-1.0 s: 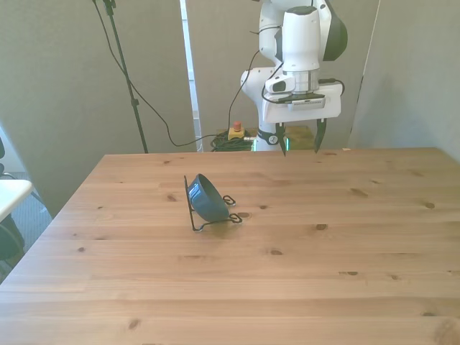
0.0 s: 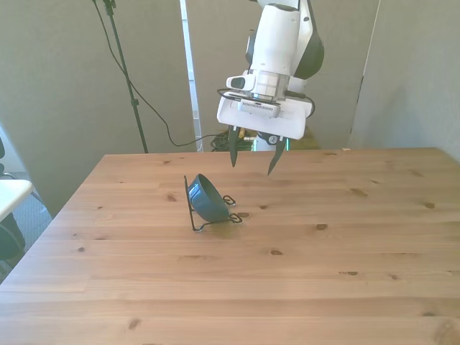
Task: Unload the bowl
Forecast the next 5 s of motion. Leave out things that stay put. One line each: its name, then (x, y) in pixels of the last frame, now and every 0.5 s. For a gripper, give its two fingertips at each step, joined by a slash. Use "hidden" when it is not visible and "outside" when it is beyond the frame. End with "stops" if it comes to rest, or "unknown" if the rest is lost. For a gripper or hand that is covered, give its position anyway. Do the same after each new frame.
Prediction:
blue bowl: (208, 198) (208, 198) (208, 198) (208, 198) (208, 198) (208, 198) (209, 199) (209, 199) (209, 198) (270, 198) (303, 202)
gripper: (235, 164)/(266, 172) (208, 155)/(237, 170) (196, 162)/(222, 181) (189, 164)/(214, 184) (183, 168)/(207, 189) (183, 172)/(207, 193) (190, 177)/(205, 190) (193, 180)/(199, 185) (196, 181)/(196, 181) (237, 172)/(237, 172) (299, 197)/(299, 197)

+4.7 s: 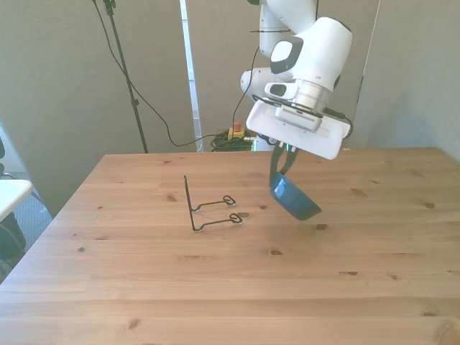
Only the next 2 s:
blue bowl: (295, 198) (309, 204) (323, 211) stops
gripper: (269, 181)/(269, 181) (312, 198)/(312, 198) (302, 209)/(302, 209) (297, 211)/(297, 211) (288, 197)/(303, 197)

